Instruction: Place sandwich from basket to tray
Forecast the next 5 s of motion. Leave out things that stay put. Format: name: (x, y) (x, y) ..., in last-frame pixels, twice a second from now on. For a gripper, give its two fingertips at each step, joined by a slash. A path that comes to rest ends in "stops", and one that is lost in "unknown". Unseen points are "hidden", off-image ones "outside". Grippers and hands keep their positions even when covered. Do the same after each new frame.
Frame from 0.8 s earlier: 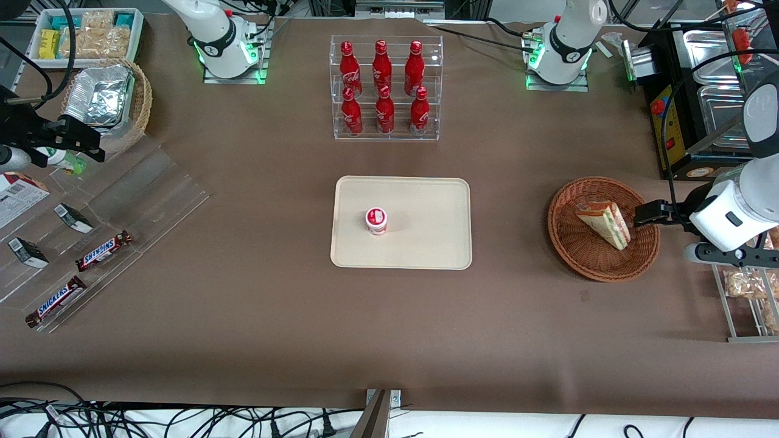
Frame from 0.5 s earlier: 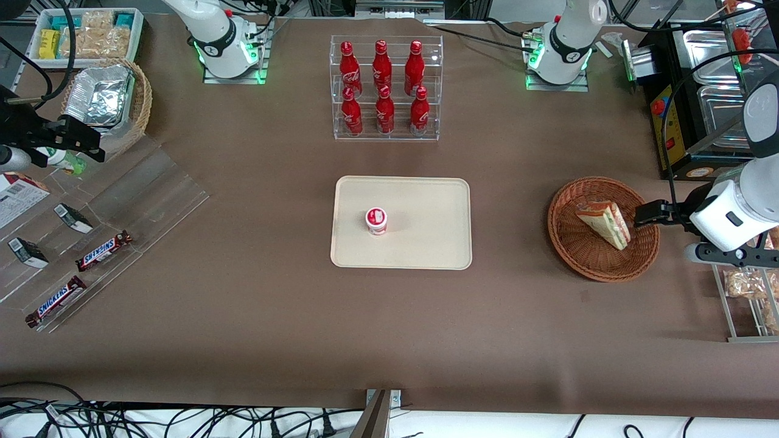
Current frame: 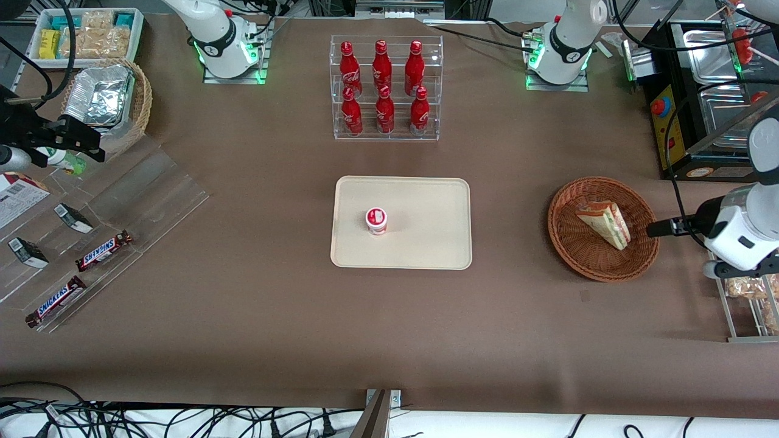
wrapped triangular sandwich: (606, 224) (606, 224) (606, 224) (606, 224) (606, 224) (608, 224) (606, 222) (564, 221) (505, 220) (458, 219) (442, 220)
gripper: (649, 232)/(693, 227) (641, 245)/(673, 227) (618, 244)/(644, 221) (606, 238)/(630, 215) (596, 230)/(620, 208) (600, 225)/(613, 213) (609, 225)/(621, 214) (570, 224)/(585, 215) (496, 212)/(512, 207) (438, 208)/(453, 206) (423, 212)/(438, 211)

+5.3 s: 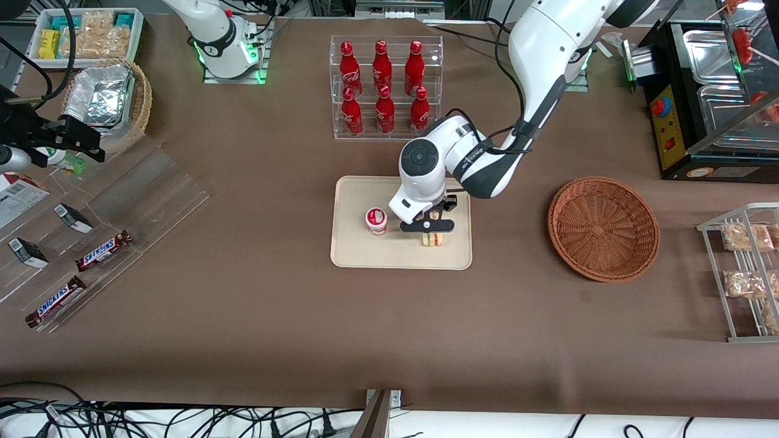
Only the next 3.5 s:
gripper: (423, 213)/(437, 212) (425, 214)/(439, 213) (425, 214)/(440, 214) (415, 219)/(447, 217) (437, 218)/(475, 212) (479, 236)/(520, 224) (547, 229)/(592, 221) (621, 208)/(671, 208)

